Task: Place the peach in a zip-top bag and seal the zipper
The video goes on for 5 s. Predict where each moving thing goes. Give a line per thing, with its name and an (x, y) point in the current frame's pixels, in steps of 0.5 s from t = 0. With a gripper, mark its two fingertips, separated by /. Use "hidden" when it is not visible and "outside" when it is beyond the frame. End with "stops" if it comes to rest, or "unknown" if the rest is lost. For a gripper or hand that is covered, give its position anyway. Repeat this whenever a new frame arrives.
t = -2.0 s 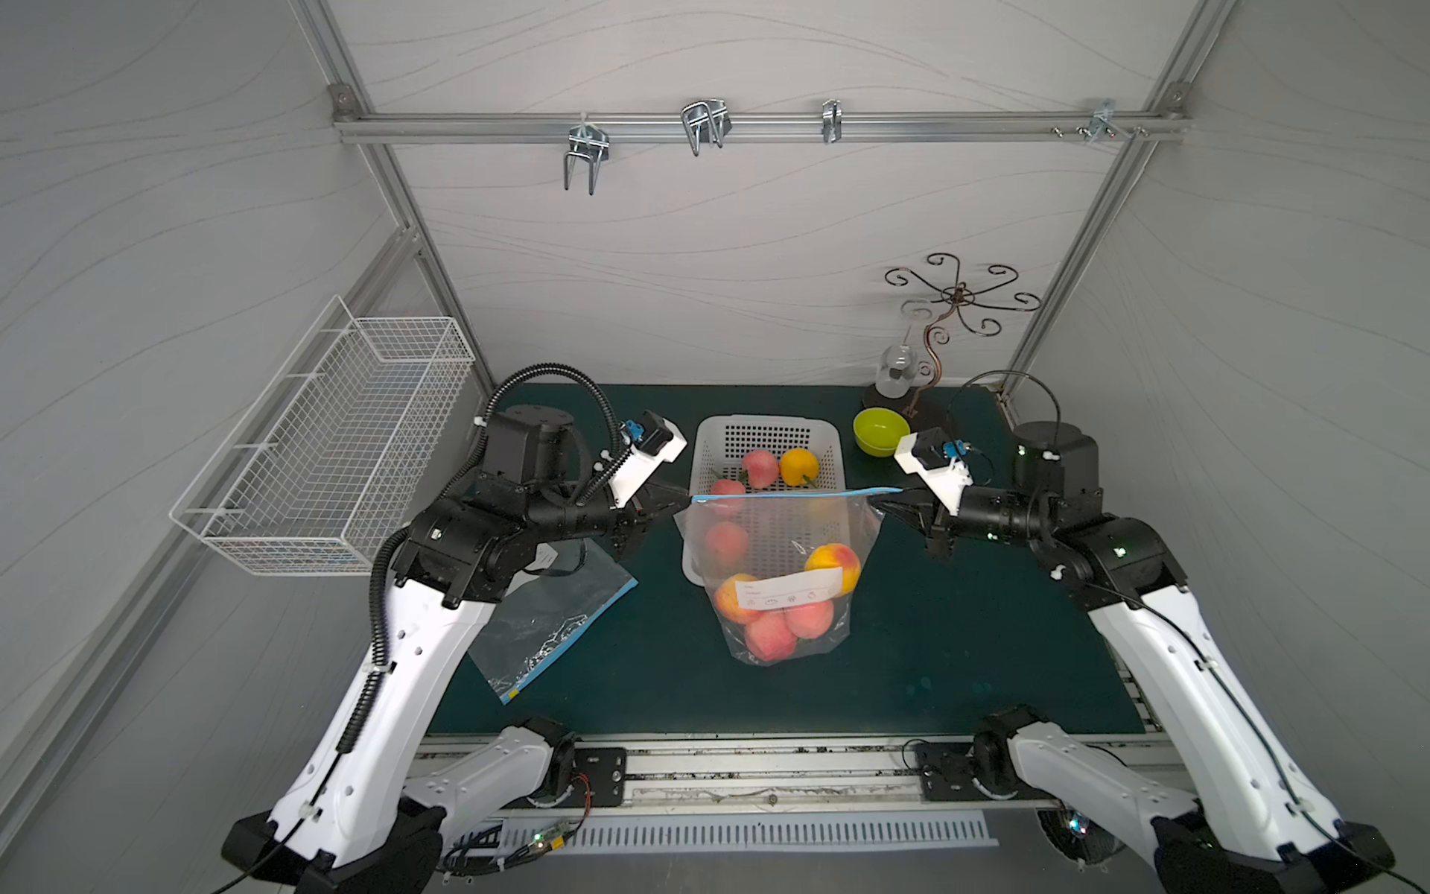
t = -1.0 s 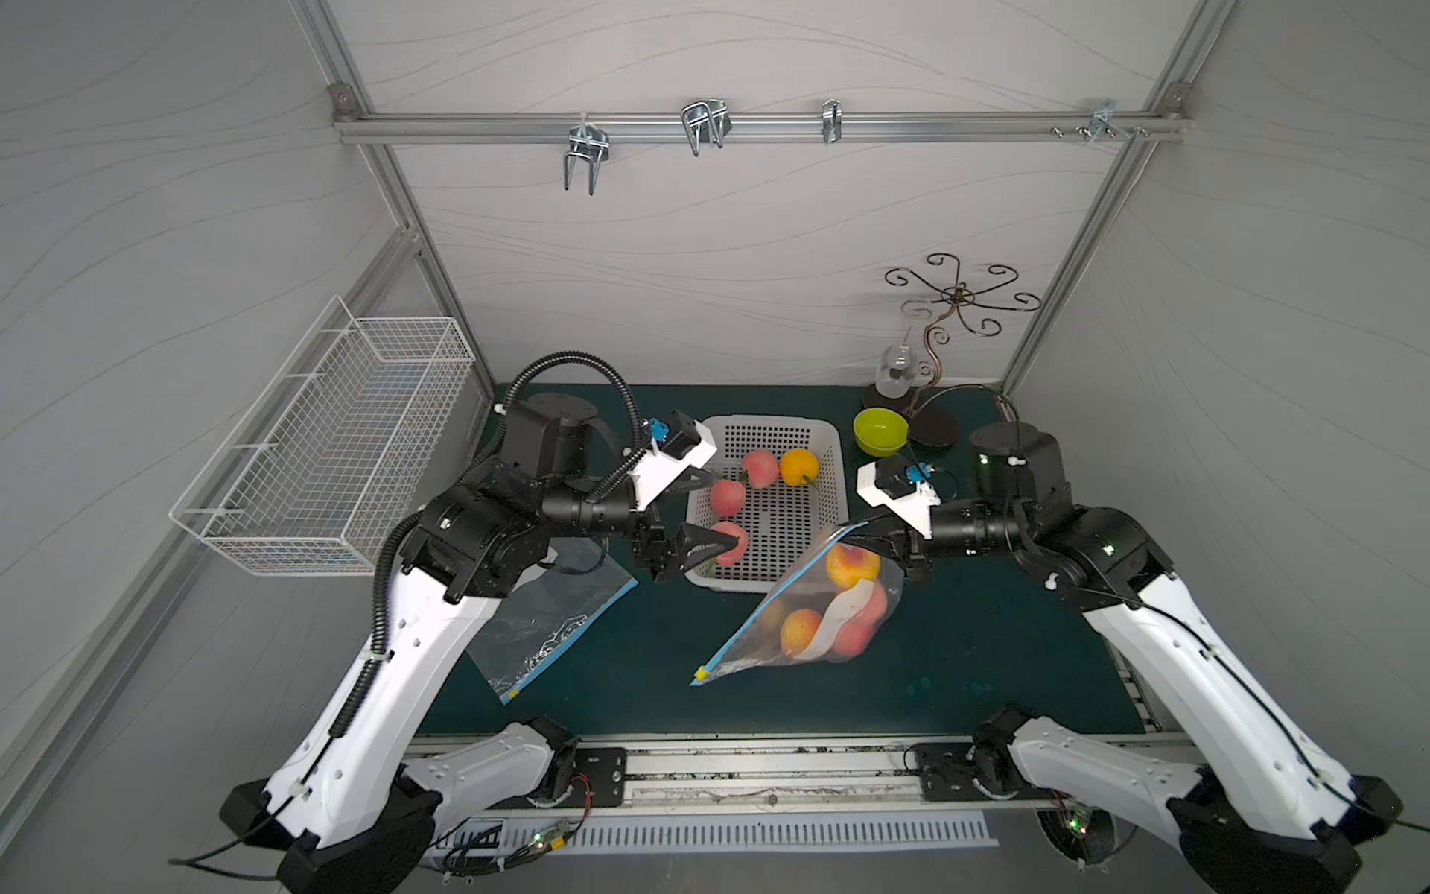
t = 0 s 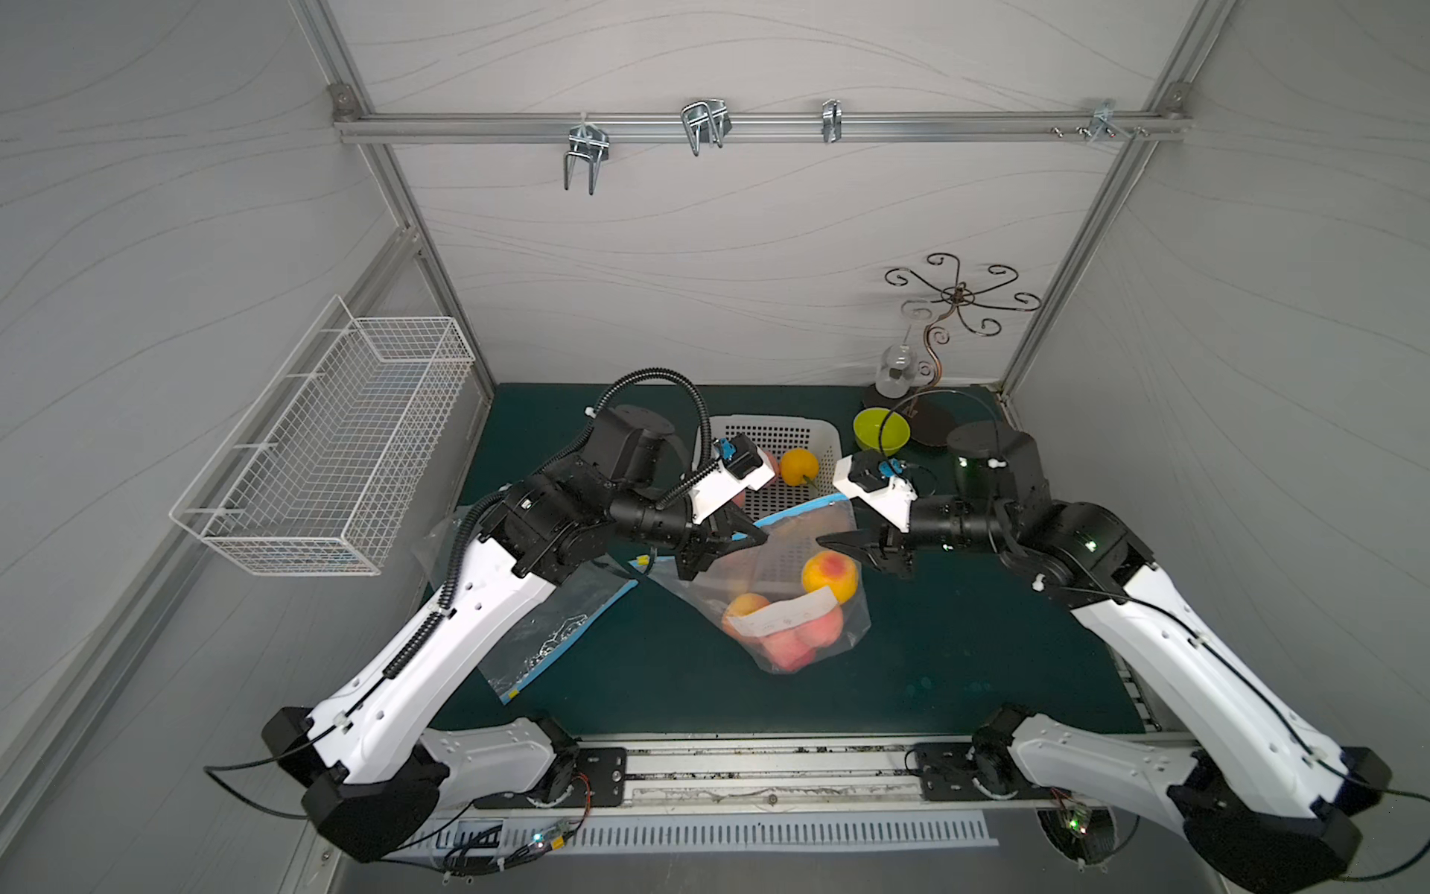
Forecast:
zip-top bag prefilled with peaches: (766, 581) (772, 494) (680, 409) (650, 402) (634, 424) (619, 438) (605, 439) (594, 438) stops
robot's left gripper: (768, 540)/(768, 541) (757, 436)/(757, 436) (664, 361)/(665, 361) (618, 335)/(618, 335) (609, 366)/(610, 366) (587, 415)/(588, 415) (558, 398)/(558, 398) (524, 389)/(557, 383) (556, 376)/(602, 377) (555, 519)/(603, 521) (564, 605)/(584, 595)
robot's right gripper: (818, 541)/(825, 506) (860, 521)/(883, 478) (867, 518)/(892, 476) (859, 531)/(883, 491) (858, 536)/(880, 497) (853, 541)/(874, 505) (846, 542)/(867, 506) stops

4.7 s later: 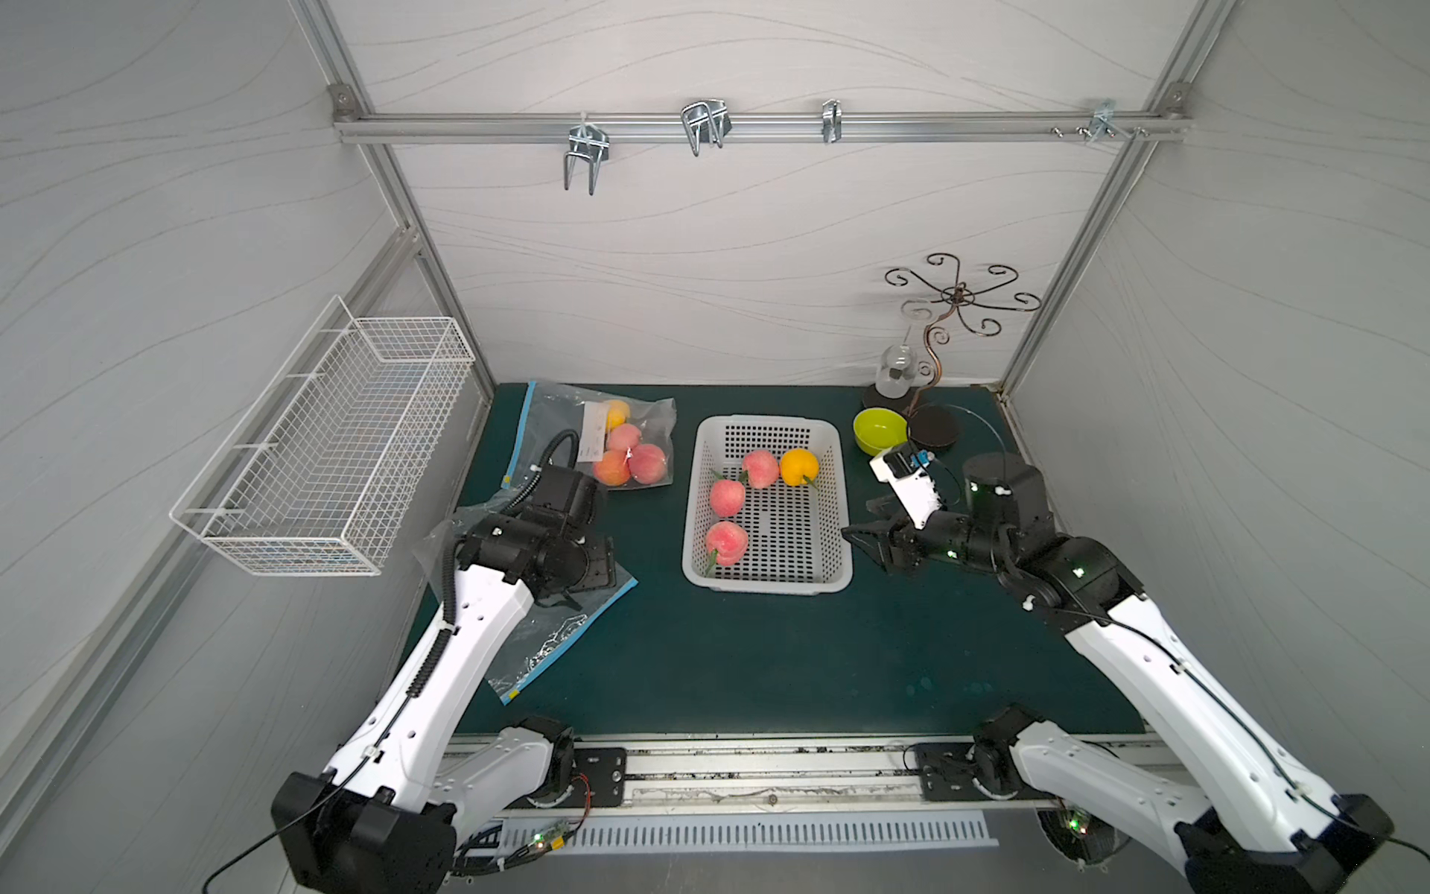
clear zip-top bag with blue zipper: (532, 595) (528, 591) (530, 584) (538, 580) (545, 579) (545, 579) (545, 579) (549, 574) (557, 562) (569, 554) (590, 555)
robot's left gripper: (568, 574)/(611, 568) (561, 616)/(565, 613) (570, 628)/(571, 627) (615, 586)/(620, 580) (607, 581)/(636, 576) (612, 606)/(637, 607) (615, 607)/(634, 608) (620, 612)/(626, 613) (616, 597)/(617, 597) (630, 550)/(630, 550) (646, 556)/(646, 556)
robot's right gripper: (843, 532)/(866, 507) (838, 534)/(860, 509) (837, 538)/(858, 512) (836, 540)/(856, 515) (834, 542)/(854, 517) (833, 543)/(854, 518) (833, 543)/(854, 518) (833, 545)/(854, 521) (830, 546)/(849, 523) (734, 572)/(748, 554) (660, 527)/(679, 515)

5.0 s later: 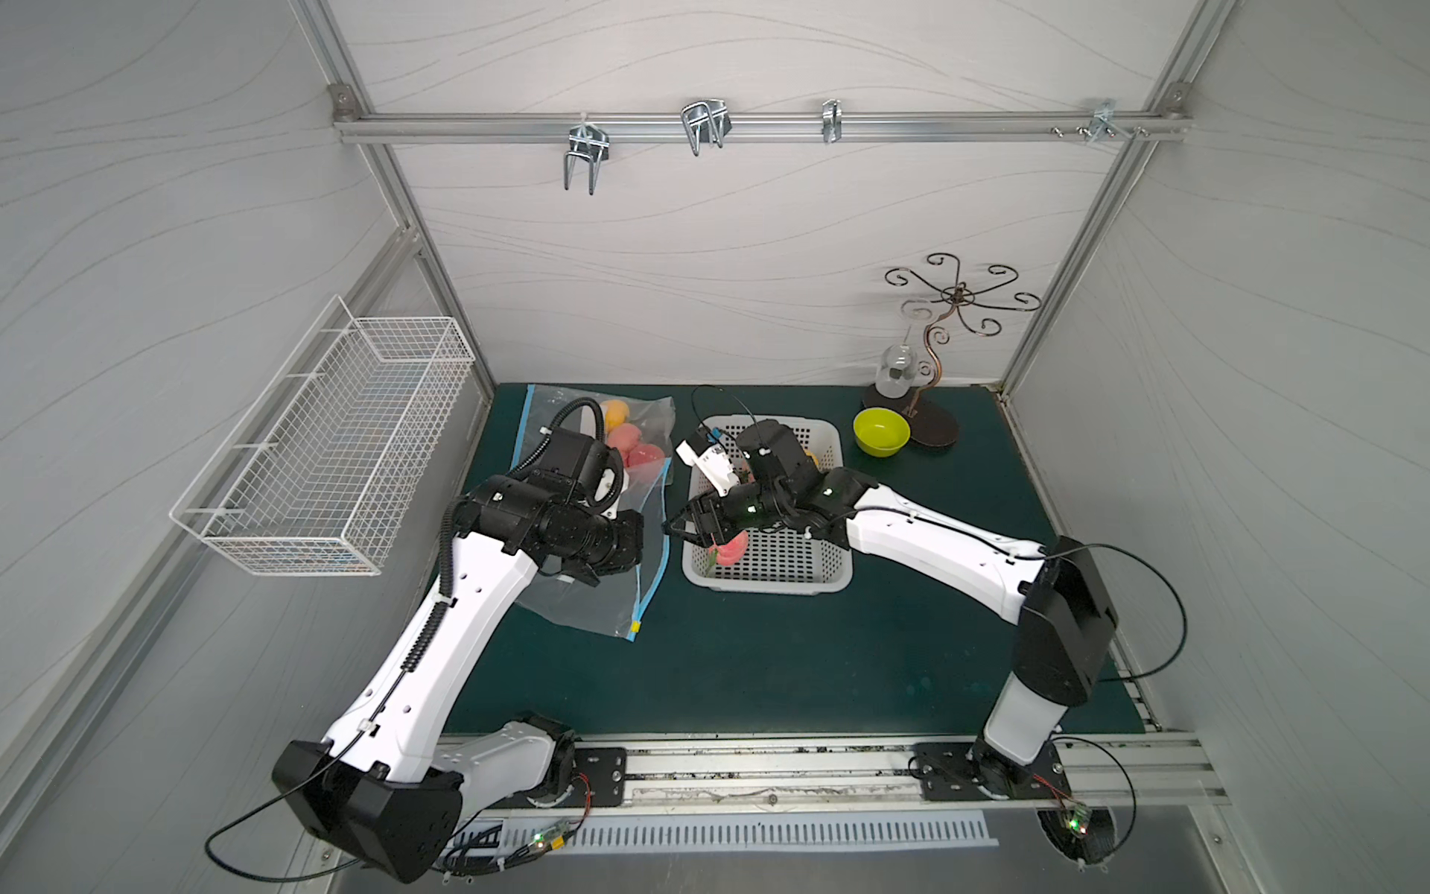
clear zip-top bag with blue zipper: (590, 554) (586, 565) (602, 538) (608, 534) (606, 537) (603, 539) (603, 539) (603, 539) (603, 539) (610, 537) (619, 540)
pink peach: (726, 543) (726, 543) (726, 543) (726, 543) (726, 543) (726, 543) (726, 543) (725, 534) (722, 487) (669, 505) (649, 519)
robot's left gripper: (645, 556)/(646, 556) (635, 526)/(635, 526) (582, 504)/(582, 504) (597, 514)/(598, 513) (617, 535)/(617, 535) (619, 533)/(620, 533) (619, 533)/(619, 533) (618, 533)/(619, 533) (619, 533)/(620, 533) (637, 521)/(637, 521) (639, 516)/(639, 516)
robot's right gripper: (663, 529)/(681, 517) (655, 540)/(665, 534) (692, 517)/(700, 512) (694, 524)/(702, 518) (701, 514)/(719, 501) (724, 526)/(750, 516) (717, 538)/(748, 528) (721, 539)/(745, 534) (725, 484)/(742, 477) (665, 504)/(683, 492) (656, 507)/(682, 487)

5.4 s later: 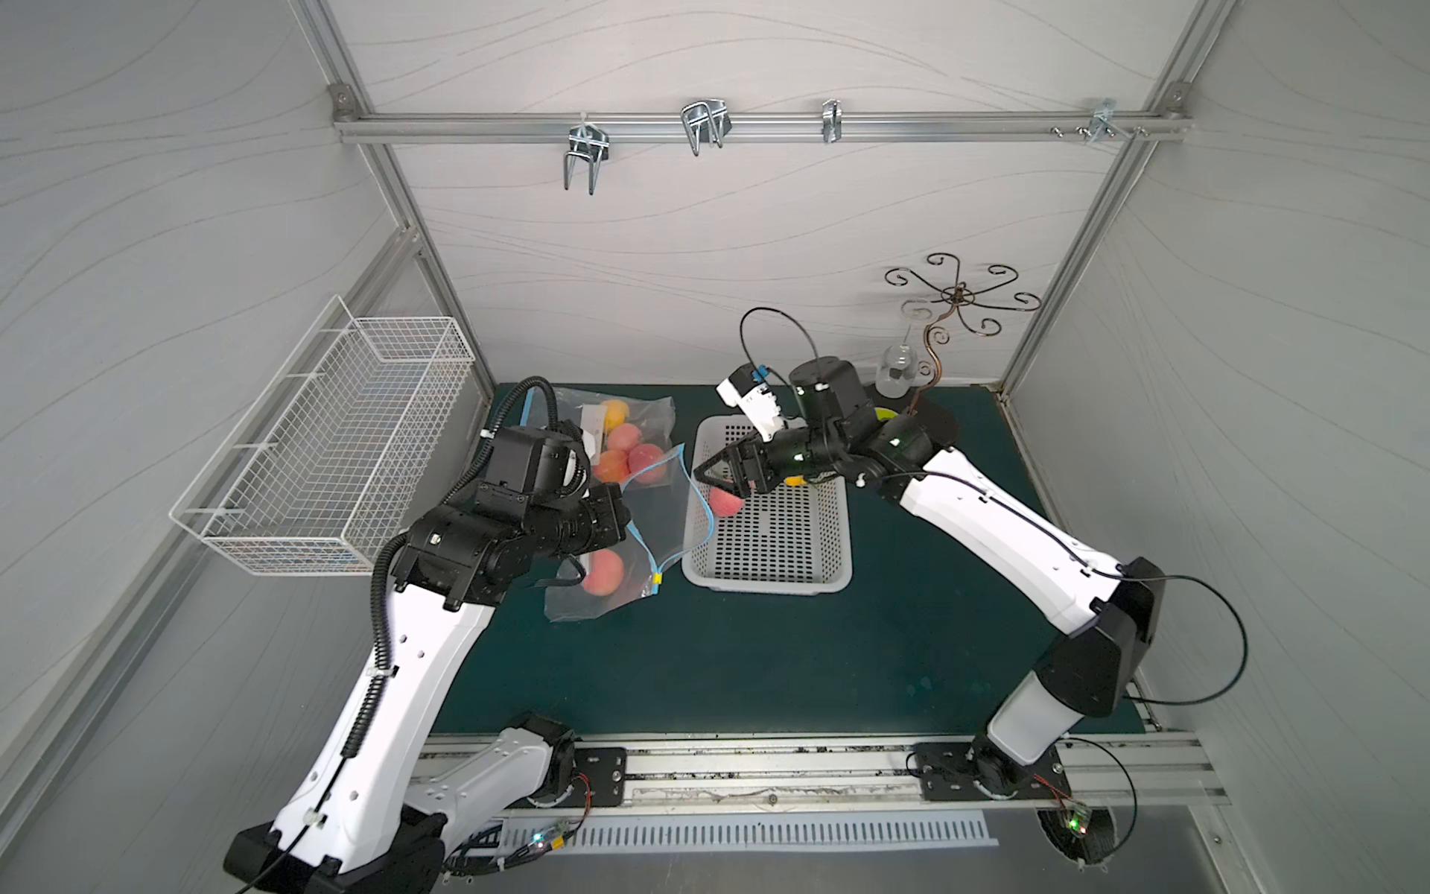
pink peach: (601, 572) (587, 577) (583, 579) (583, 581) (581, 581) (581, 581) (581, 584) (578, 589) stops
pink peach: (726, 496) (726, 496) (726, 496) (728, 493) (735, 476) (693, 465) (637, 519) (606, 562) (594, 559) stops
robot's right gripper: (697, 474)/(721, 458) (723, 467)/(752, 464) (717, 478)/(746, 479) (715, 487)/(739, 489) (728, 464)/(748, 468) (696, 455)/(706, 451) (648, 495)/(667, 484) (676, 472)/(702, 459) (741, 440)/(773, 435) (745, 447)/(777, 438) (745, 470)/(775, 462)

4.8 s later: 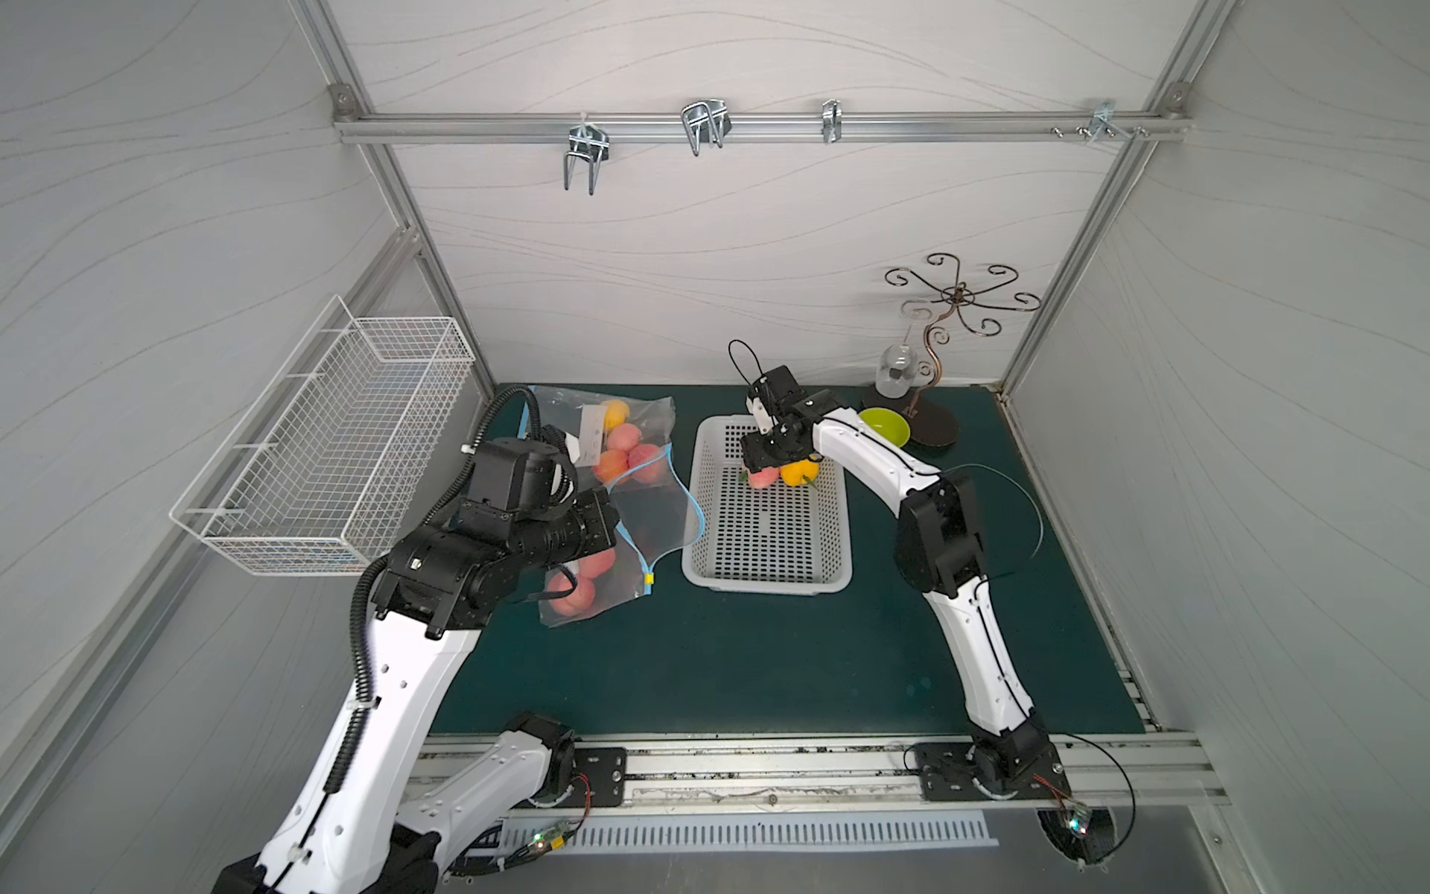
pink peach: (760, 467) (761, 467) (755, 427) (685, 486) (642, 539) (622, 564) stops
yellow peach: (800, 467) (800, 467) (800, 467) hidden hidden (800, 467) (800, 467) (799, 467) (798, 467) (786, 468) (729, 475)
robot's right gripper: (746, 461)/(776, 453) (746, 472)/(772, 466) (750, 423)/(771, 423) (682, 493)/(697, 480) (660, 521)/(683, 498) (725, 456)/(754, 445) (764, 451)/(799, 445) (772, 450)/(808, 440) (780, 463)/(814, 454) (779, 468)/(808, 463) (747, 423)/(766, 419)

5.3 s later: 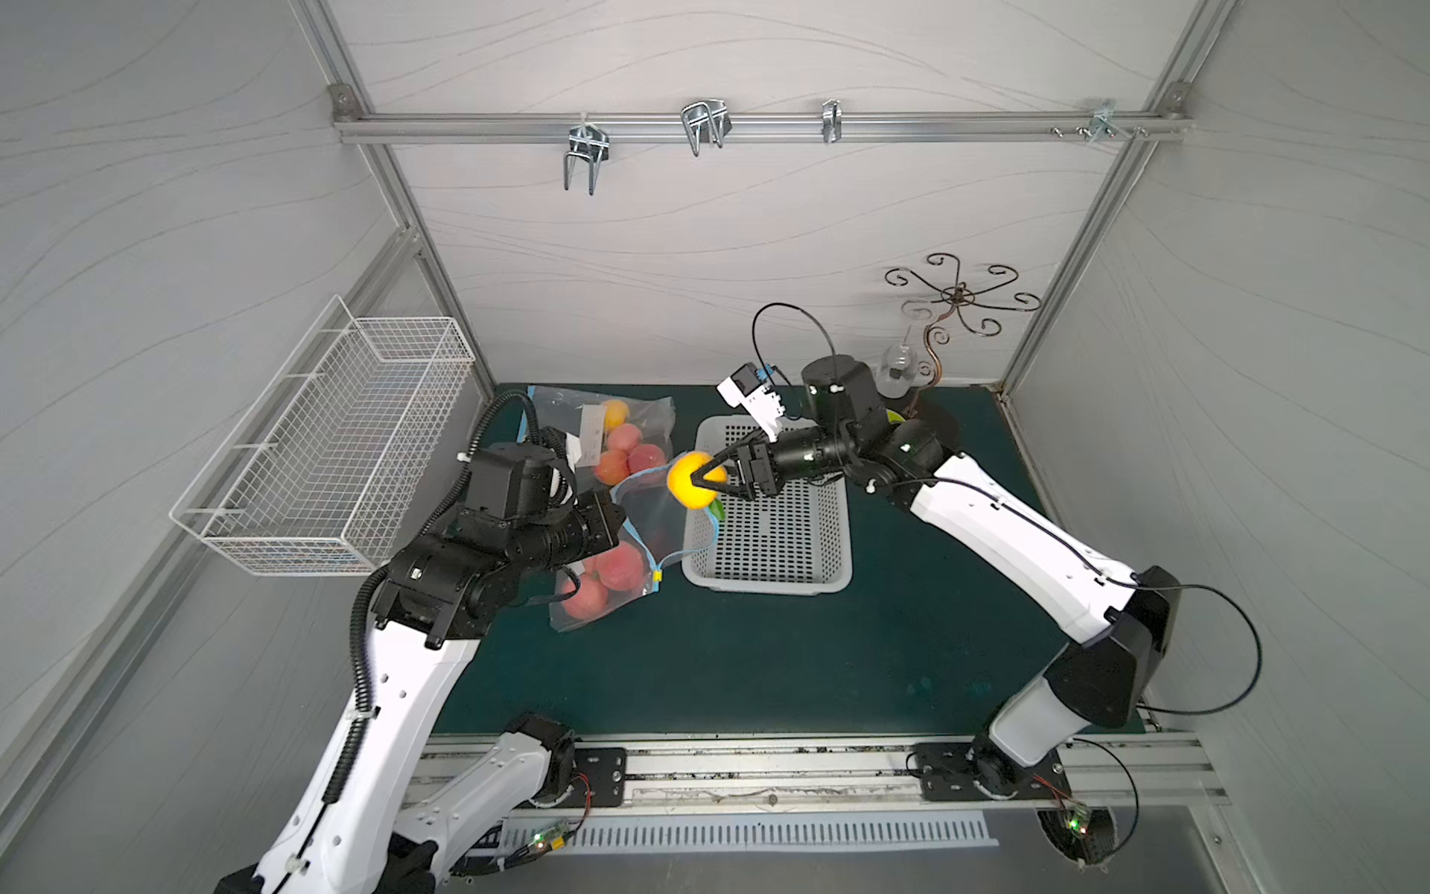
clear zip-top bag with blue zipper: (626, 541) (628, 543) (641, 541) (644, 531) (642, 531) (639, 531) (638, 529) (638, 532) (678, 559) (719, 587) (719, 590)
pink peach: (583, 597) (588, 601) (614, 606) (628, 600) (633, 603) (633, 607) (631, 603) (637, 606) (702, 619) (766, 635) (764, 644)
pink peach: (601, 561) (605, 561) (624, 566) (632, 562) (635, 564) (634, 566) (633, 562) (635, 563) (679, 598) (723, 634) (719, 639)
pink peach: (621, 565) (626, 568) (638, 568) (643, 560) (646, 562) (643, 564) (639, 561) (642, 562) (685, 584) (728, 609) (726, 612)
yellow peach: (695, 478) (659, 505) (657, 544) (656, 536) (656, 535) (652, 534) (645, 529) (643, 530) (661, 562) (681, 595) (679, 595)
robot's left gripper: (628, 512)/(629, 512) (633, 513)/(633, 513) (634, 501)/(634, 501) (626, 477)/(627, 477) (624, 480)/(624, 480) (624, 483)/(624, 483) (619, 483)/(619, 483) (620, 486)/(620, 486) (600, 490)/(626, 472) (652, 482)/(683, 496) (709, 471)/(725, 520)
robot's right gripper: (695, 477)/(709, 465) (652, 508)/(676, 487) (680, 497)/(703, 468) (700, 562)/(719, 533) (663, 557)/(683, 532) (661, 534)/(673, 521) (675, 537)/(682, 530) (673, 531)/(678, 526) (690, 541)/(691, 541) (768, 545)/(768, 544) (777, 553)/(777, 552)

